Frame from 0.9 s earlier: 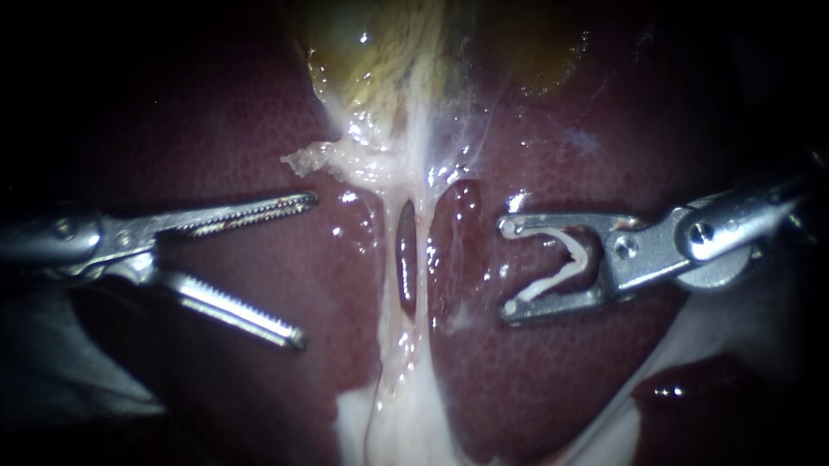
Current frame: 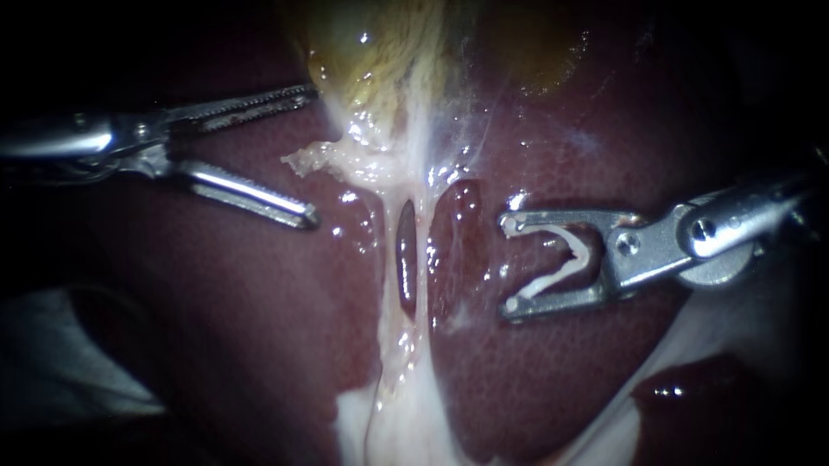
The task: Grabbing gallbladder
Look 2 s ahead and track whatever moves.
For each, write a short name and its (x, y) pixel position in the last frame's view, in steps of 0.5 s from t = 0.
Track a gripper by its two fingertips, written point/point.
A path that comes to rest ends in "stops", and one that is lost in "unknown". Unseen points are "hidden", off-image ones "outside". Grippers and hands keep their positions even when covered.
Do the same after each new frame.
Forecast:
yellow-green gallbladder: (383, 80) (383, 80) (383, 80) (376, 79) (359, 65)
left gripper: (315, 91)/(316, 220) (339, 133)/(338, 234) (355, 177)/(355, 186) (325, 168)/(325, 177) (278, 113)/(278, 123)

